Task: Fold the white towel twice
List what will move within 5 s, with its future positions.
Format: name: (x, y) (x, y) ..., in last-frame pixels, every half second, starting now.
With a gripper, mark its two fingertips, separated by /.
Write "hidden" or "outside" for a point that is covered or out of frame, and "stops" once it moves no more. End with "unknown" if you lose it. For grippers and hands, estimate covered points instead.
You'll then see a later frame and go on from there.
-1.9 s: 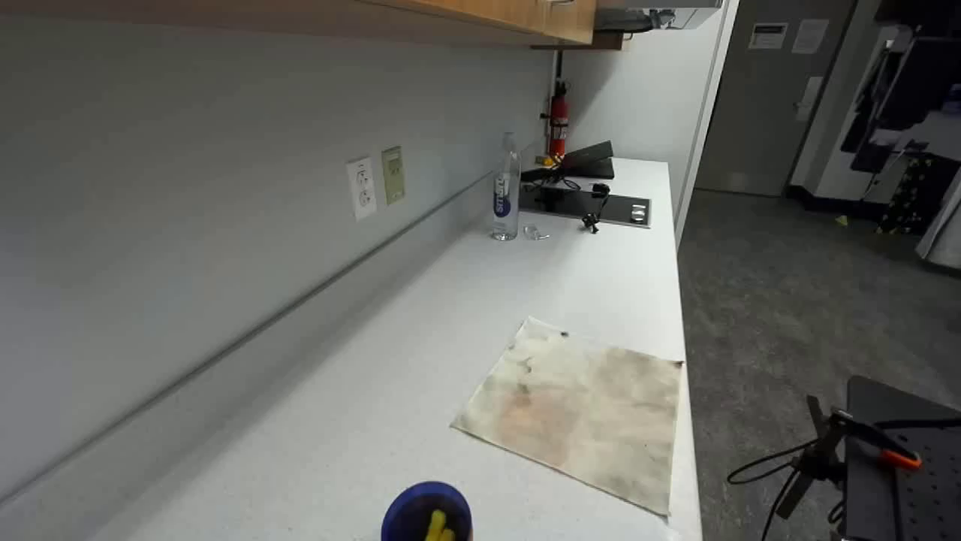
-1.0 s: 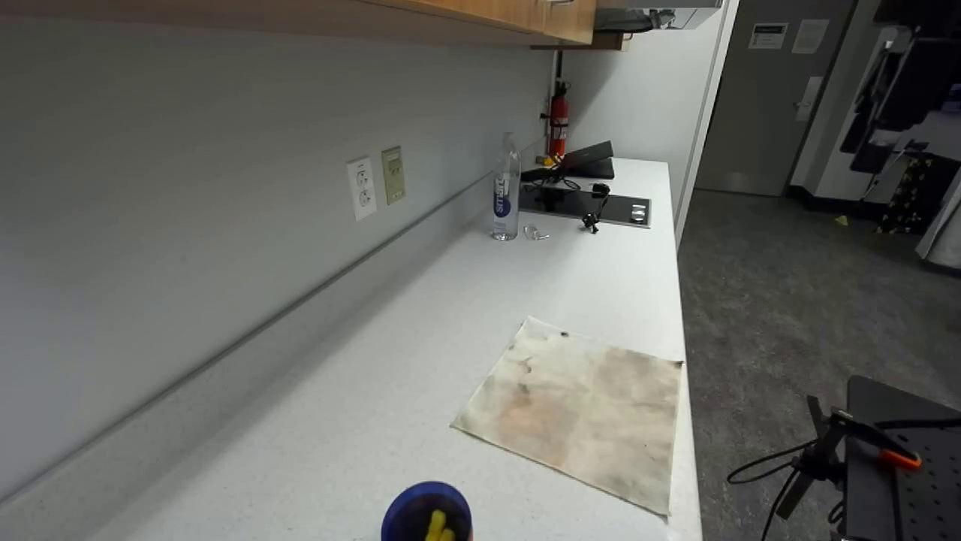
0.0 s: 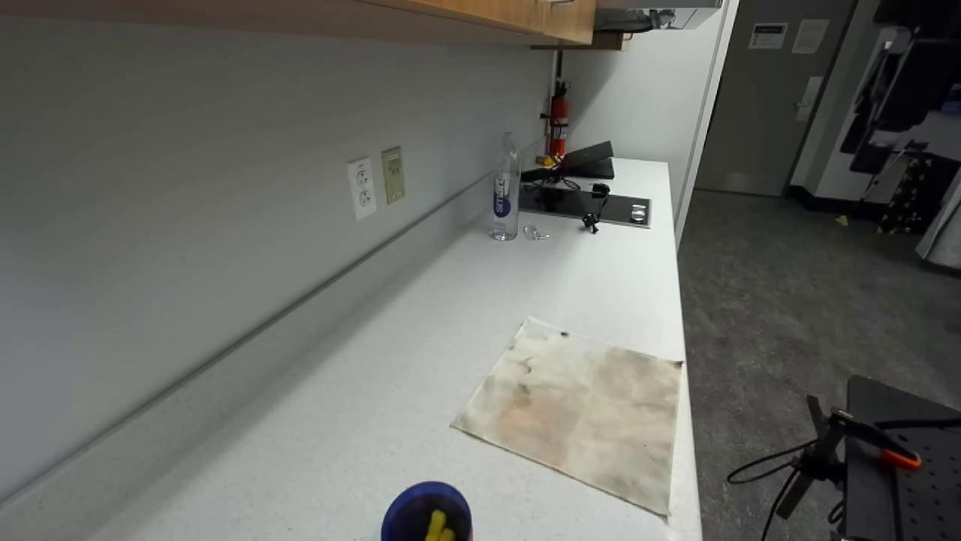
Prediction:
gripper: (852, 150)/(862, 168) (849, 166)/(856, 187) (847, 169)/(854, 190) (796, 203)/(790, 225) (786, 220)/(778, 243) (761, 242)/(748, 263) (725, 294)/(705, 315) (722, 310)/(701, 332) (716, 320)/(694, 342) (698, 334)/(675, 355) (687, 345)/(663, 364)

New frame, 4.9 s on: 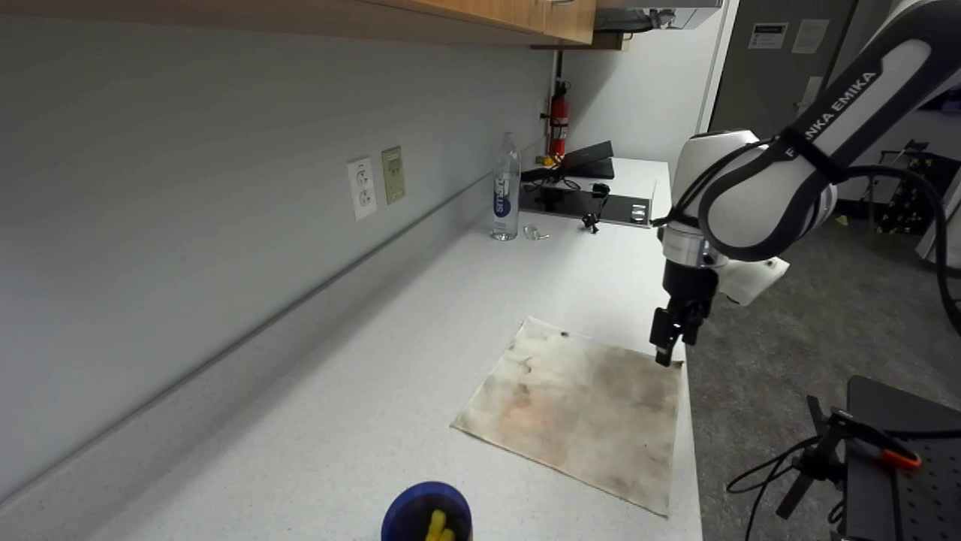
stained white towel: (584, 410) (584, 410) (584, 410) (584, 410) (586, 408) (589, 405) (590, 405) (576, 413) (566, 419) (560, 422) (557, 422)
gripper: (688, 343)/(665, 363) (683, 352)/(657, 369) (685, 360)/(658, 375) (681, 365)/(663, 373) (667, 365)/(666, 366) (675, 359)/(674, 360) (649, 334)/(648, 335) (598, 335)/(598, 335) (572, 371)/(571, 372) (547, 370)/(546, 370) (533, 372)/(533, 373)

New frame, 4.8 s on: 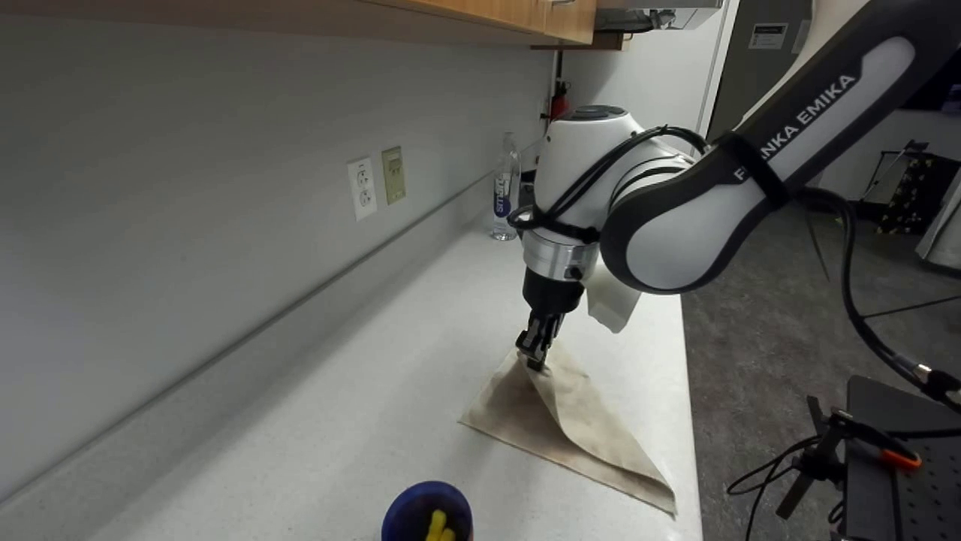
stained white towel: (557, 422) (557, 422) (557, 422) (557, 422) (557, 421) (557, 421) (557, 421) (557, 421) (558, 421) (564, 423) (600, 450)
gripper: (536, 364)/(535, 365) (531, 390)/(531, 391) (526, 388)/(518, 401) (522, 371)/(496, 403) (586, 402)/(560, 443) (646, 432)/(623, 478) (665, 451)/(640, 497) (664, 469)/(639, 513) (655, 481)/(640, 504) (659, 492)/(658, 494) (747, 529)/(746, 531)

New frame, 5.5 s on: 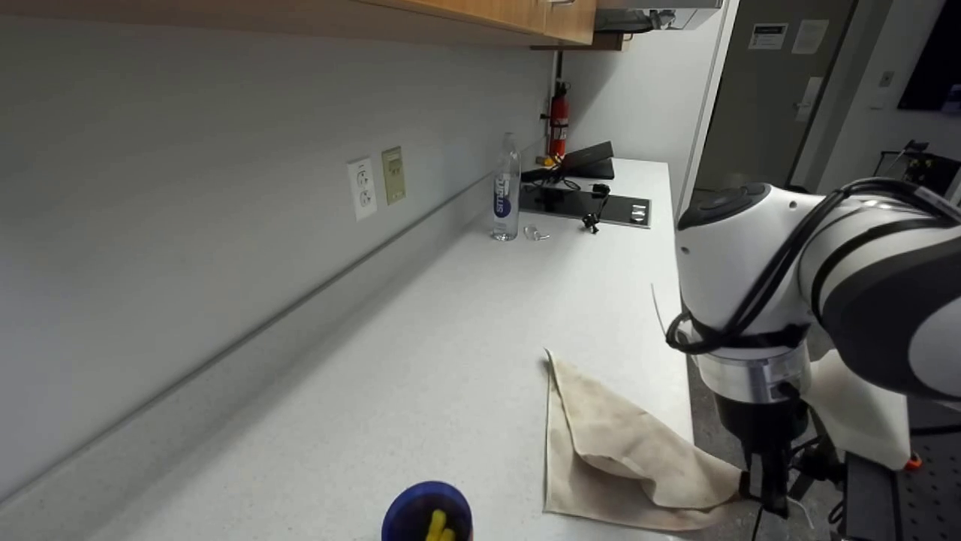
stained white towel: (625, 463) (610, 447) (595, 430) (585, 423) stops
gripper: (777, 506)/(777, 508) (700, 416)/(700, 418) (634, 354)/(633, 356) (601, 354)/(600, 356) (591, 343)/(582, 352) (595, 329)/(568, 354) (602, 342)/(567, 371) (629, 340)/(598, 375) (648, 308)/(628, 349) (654, 284)/(639, 327) (655, 286)/(640, 328)

